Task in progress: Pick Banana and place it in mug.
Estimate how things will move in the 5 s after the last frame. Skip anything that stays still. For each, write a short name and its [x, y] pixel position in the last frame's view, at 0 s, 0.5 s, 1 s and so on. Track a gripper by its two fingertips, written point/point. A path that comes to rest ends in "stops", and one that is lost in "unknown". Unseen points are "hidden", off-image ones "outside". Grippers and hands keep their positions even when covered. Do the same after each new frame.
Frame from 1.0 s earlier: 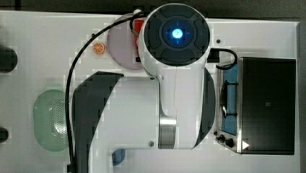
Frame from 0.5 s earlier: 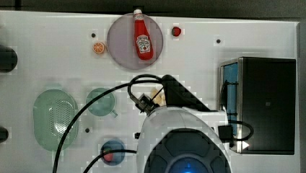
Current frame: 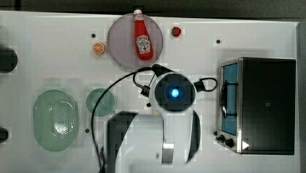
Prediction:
yellow peeled banana: [159, 101] [159, 101] hidden hidden hidden hidden hidden [94, 110] [93, 108] [98, 105] [101, 102]
gripper: [176, 106]/[151, 95] [173, 117]/[152, 119] [166, 100]/[149, 107] [163, 101]/[154, 105] [170, 100]/[161, 103] [170, 105]/[159, 109] [148, 99]/[137, 103] [106, 113]/[94, 116] [92, 113]/[81, 114] [99, 110]/[83, 111] [107, 104]/[84, 105]

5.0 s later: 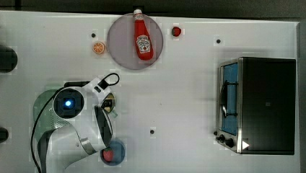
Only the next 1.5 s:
gripper: [107, 104]/[84, 105] [122, 96]/[96, 94] [165, 99]/[135, 88] [211, 120]/[187, 95]

